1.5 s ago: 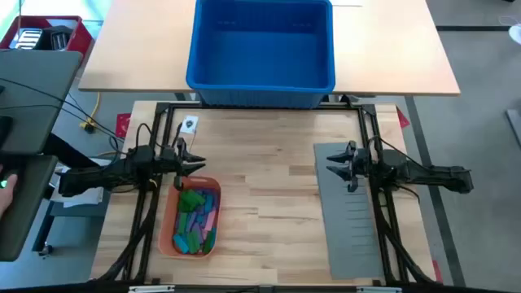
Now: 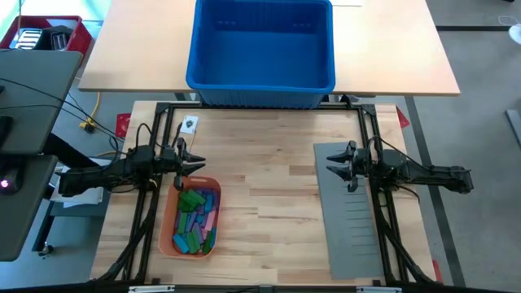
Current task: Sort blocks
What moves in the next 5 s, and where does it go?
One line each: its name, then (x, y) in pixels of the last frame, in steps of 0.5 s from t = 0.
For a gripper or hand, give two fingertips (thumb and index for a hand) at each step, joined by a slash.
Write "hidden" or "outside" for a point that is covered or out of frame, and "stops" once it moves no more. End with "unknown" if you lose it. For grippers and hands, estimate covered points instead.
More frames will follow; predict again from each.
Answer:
orange plastic basket: (190, 217) (190, 217) (190, 217) (190, 217) (190, 217) (190, 217) (191, 217) (204, 207) (215, 188) (225, 180) (225, 185)
pile of colored blocks: (195, 221) (195, 221) (195, 221) (195, 221) (195, 221) (196, 222) (197, 222) (209, 212) (220, 193) (227, 186) (227, 191)
robot's left gripper: (206, 160)/(206, 164) (206, 160)/(206, 164) (200, 147)/(200, 151) (205, 165)/(206, 173) (179, 174)/(185, 184) (162, 195)/(174, 199) (163, 212)/(175, 215) (184, 210)/(184, 210) (199, 187)/(199, 187) (210, 167)/(210, 167) (220, 170)/(220, 171)

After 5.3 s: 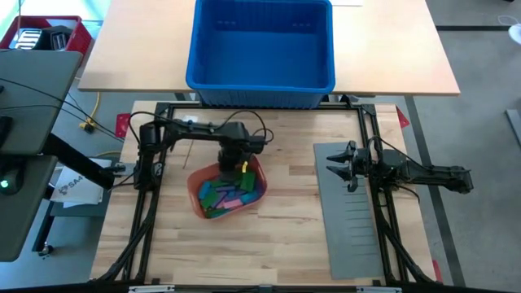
orange plastic basket: (227, 186) (229, 184) (230, 183) (230, 183) (230, 183) (230, 183) (228, 179) (227, 173) stops
pile of colored blocks: (230, 192) (232, 190) (233, 189) (233, 189) (233, 189) (233, 189) (231, 184) (229, 178) (231, 181) (231, 181) (233, 178)
robot's left gripper: (223, 166)/(223, 170) (218, 159)/(222, 169) (202, 198)/(210, 205) (198, 208)/(205, 216) (208, 189)/(215, 198) (207, 161)/(212, 170) (214, 150)/(219, 159) (240, 145)/(240, 150) (259, 150)/(259, 151) (239, 141)/(240, 151) (248, 154)/(248, 155)
robot's right gripper: (326, 167)/(326, 159) (326, 167)/(326, 159) (327, 164)/(327, 157) (341, 181)/(335, 172) (296, 196)/(294, 186) (282, 166)/(285, 158) (277, 177)/(281, 170) (274, 188)/(277, 181) (291, 185)/(295, 178) (291, 184)/(295, 177) (294, 193)/(297, 185)

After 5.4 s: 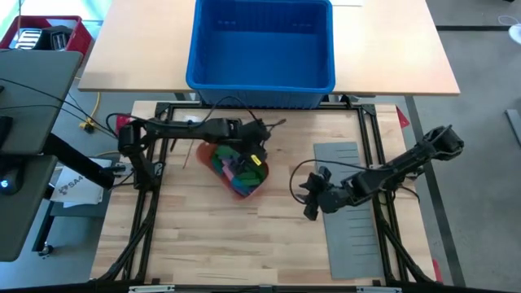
orange plastic basket: (233, 166) (245, 185) (249, 190) (249, 188) (248, 185) (242, 183) (235, 183) (232, 182) (232, 182) (237, 181) (243, 179)
pile of colored blocks: (238, 169) (246, 189) (249, 193) (249, 191) (249, 189) (243, 188) (236, 188) (233, 188) (233, 188) hidden hidden
robot's left gripper: (261, 161)/(261, 161) (277, 181)/(274, 185) (248, 154)/(248, 163) (236, 147)/(237, 155) (259, 149)/(259, 150) (267, 154)/(265, 160) (249, 169)/(249, 176) (230, 218)/(230, 227) (227, 212)/(228, 221) (236, 217)/(236, 219) (242, 216)/(242, 217)
robot's right gripper: (295, 195)/(298, 187) (295, 194)/(298, 186) (286, 190)/(289, 182) (286, 193)/(288, 184) (273, 210)/(273, 200) (238, 219)/(238, 210) (269, 204)/(272, 194) (283, 198)/(287, 189) (283, 199)/(286, 190) (283, 202)/(287, 193) (286, 202)/(289, 192)

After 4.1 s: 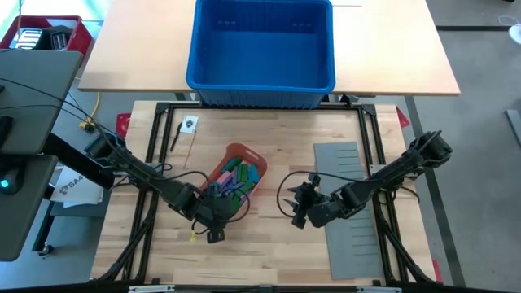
orange plastic basket: (232, 182) (238, 180) (244, 179) (250, 177) (247, 164) (240, 156) (232, 148) (226, 143) (222, 139) (218, 134) (213, 127)
pile of colored blocks: (233, 188) hidden hidden hidden hidden hidden hidden (202, 148) (199, 152) (199, 154) (200, 156)
robot's left gripper: (227, 212)/(228, 221) (238, 218)/(238, 219) (242, 212)/(242, 212) (236, 202)/(236, 202) (232, 194)/(232, 194) (231, 179)/(231, 179) (221, 170)/(221, 170) (219, 168)/(219, 168) (218, 163)/(218, 163) (214, 157)/(214, 157) (212, 154)/(212, 154)

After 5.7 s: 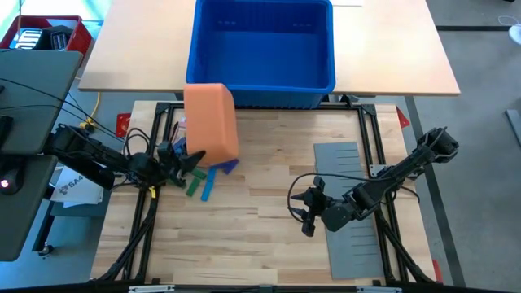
orange plastic basket: (211, 125) (208, 120) (223, 126) (256, 157) (275, 172) (282, 174) (282, 174) (283, 174) (294, 158) (337, 76) (370, 47)
robot's left gripper: (204, 151)/(204, 151) (198, 149)/(198, 149) (225, 159)/(225, 159) (254, 193)/(254, 193) (269, 211)/(269, 211) (274, 208)/(273, 211) (273, 197)/(272, 209) (253, 184)/(256, 200) (236, 198)/(241, 214) (239, 197)/(246, 211) (240, 187)/(247, 200)
robot's right gripper: (287, 208)/(290, 198) (287, 208)/(290, 198) (287, 203)/(290, 194) (298, 203)/(301, 192) (315, 203)/(317, 192) (304, 208)/(304, 197) (294, 203)/(293, 189) (291, 201)/(290, 194) (289, 178)/(289, 178) (320, 91)/(320, 91) (352, 48)/(352, 48)

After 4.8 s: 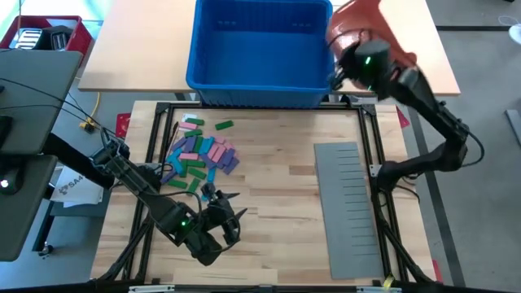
orange plastic basket: (368, 39) (372, 59) (367, 73) stops
large blue plastic bin: (261, 50) (261, 50) (261, 50) (261, 50) (264, 51) (266, 56) (264, 65) stops
human hand on the right: outside (386, 259)/(401, 253) (372, 239)/(388, 232) (363, 237)/(382, 229) (371, 235)/(390, 229) (373, 237)/(391, 230) (372, 236)/(389, 229) (382, 240)/(399, 234) (395, 245)/(412, 241) outside outside
robot's left gripper: (240, 193)/(247, 207) (238, 174)/(245, 185) (238, 162)/(245, 173) (238, 162)/(245, 173) (238, 162)/(245, 173) (238, 162)/(245, 173) (237, 162)/(245, 173) (237, 161)/(244, 172) (237, 162)/(244, 172) (228, 165)/(237, 176) (223, 188)/(231, 202)
robot's right gripper: (345, 54)/(345, 54) (352, 59)/(352, 59) (345, 71)/(345, 71) (340, 70)/(343, 69) (343, 59)/(349, 57) (347, 59)/(353, 58) (346, 63)/(352, 62) (356, 67)/(363, 64) (368, 54)/(375, 52) (353, 35)/(360, 32) (333, 105)/(337, 99)

